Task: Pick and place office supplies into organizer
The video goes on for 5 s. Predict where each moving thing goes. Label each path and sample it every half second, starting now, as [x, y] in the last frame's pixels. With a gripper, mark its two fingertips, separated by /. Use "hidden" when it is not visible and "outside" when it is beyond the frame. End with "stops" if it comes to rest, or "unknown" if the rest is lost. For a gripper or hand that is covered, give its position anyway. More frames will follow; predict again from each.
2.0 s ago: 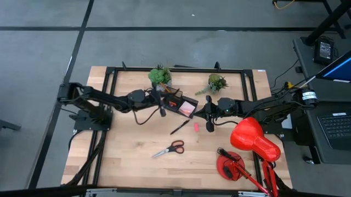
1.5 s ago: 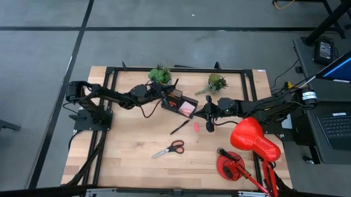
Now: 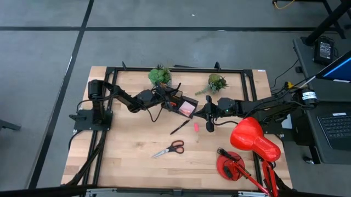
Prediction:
robot's left gripper: [177, 90]/[178, 91] [177, 90]/[178, 92] [179, 93]/[180, 96] [176, 98]/[177, 100] [165, 107]/[165, 107] [159, 114]/[159, 114] [158, 121]/[158, 121] [157, 126]/[157, 126] stops
robot's right gripper: [193, 115]/[193, 114] [193, 115]/[193, 114] [193, 115]/[193, 114] [194, 116]/[194, 115] [194, 115]/[194, 115] [194, 120]/[194, 120] [197, 127]/[197, 127] [196, 128]/[196, 128] [193, 130]/[195, 129] [195, 127]/[200, 123] [194, 127]/[200, 123]

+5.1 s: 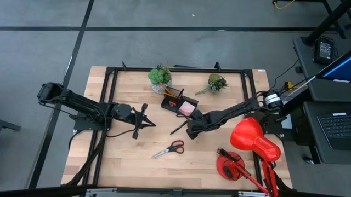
pink eraser: hidden hidden hidden hidden hidden hidden hidden [173, 127] [170, 120] [168, 114] [169, 108]
robot's right gripper: [195, 127]/[200, 124] [195, 127]/[201, 124] [197, 128]/[202, 125] [198, 128]/[200, 125] [198, 128]/[200, 125] [194, 128]/[195, 126] [186, 129]/[187, 126] [172, 131]/[173, 127] [168, 124]/[169, 121] [167, 114]/[169, 111] [169, 108]/[170, 105]

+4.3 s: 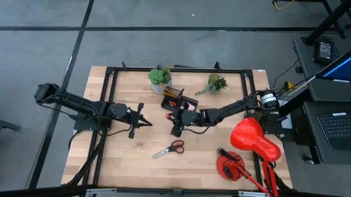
pink eraser: [168, 117] [169, 110] [169, 104] [169, 99] [170, 101] hidden hidden hidden hidden hidden hidden
robot's right gripper: [167, 118]/[168, 115] [168, 110]/[170, 107] [169, 106]/[171, 103] [169, 102]/[171, 99] [170, 105]/[171, 102] [169, 106]/[170, 104] [170, 106]/[171, 103] [170, 106]/[171, 103] [168, 106]/[169, 102] [168, 107]/[169, 102] [168, 109]/[168, 109]

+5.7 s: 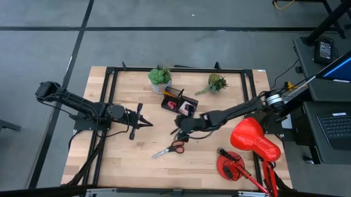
scissors with red and black handles: [171, 149] [171, 149] [171, 149] [171, 149] [171, 149] [170, 148] [168, 147] [167, 146] [165, 145] [162, 143] [164, 135]
robot's left gripper: [153, 126]/[153, 126] [163, 127]/[163, 127] [174, 134]/[174, 134] [180, 137]/[179, 139] [178, 138]/[178, 142] [178, 138]/[177, 143] [176, 139]/[175, 144] [173, 141]/[172, 143] [172, 142]/[172, 143] [170, 139]/[170, 139] [172, 132]/[172, 132]
robot's right gripper: [175, 121]/[175, 121] [188, 118]/[188, 118] [192, 119]/[192, 119] stops

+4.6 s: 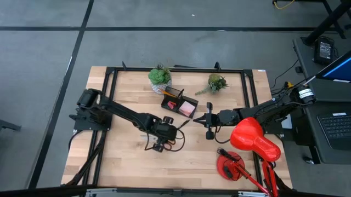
scissors with red and black handles: [162, 142] [165, 133] [174, 113] [177, 97] [175, 90] [177, 89] [178, 89] [178, 89] [179, 91] stops
robot's left gripper: [170, 138]/[170, 138] [173, 129]/[173, 129] [182, 104]/[182, 104] [184, 88]/[184, 88] [176, 77]/[177, 77] [180, 74]/[180, 74] [181, 76]/[181, 76] [181, 79]/[182, 80] [181, 80]/[182, 80] [181, 81]/[182, 83] [182, 81]/[183, 83]

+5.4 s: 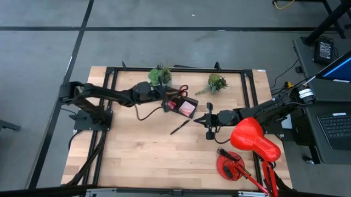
robot's left gripper: [180, 90]/[180, 91] [173, 110]/[173, 110] [169, 123]/[169, 123] [168, 126]/[168, 126] [171, 129]/[171, 129] [174, 126]/[174, 128] [175, 124]/[175, 127] [178, 125]/[178, 129] [177, 124]/[178, 127] [177, 126]/[178, 129] [176, 127]/[176, 129]

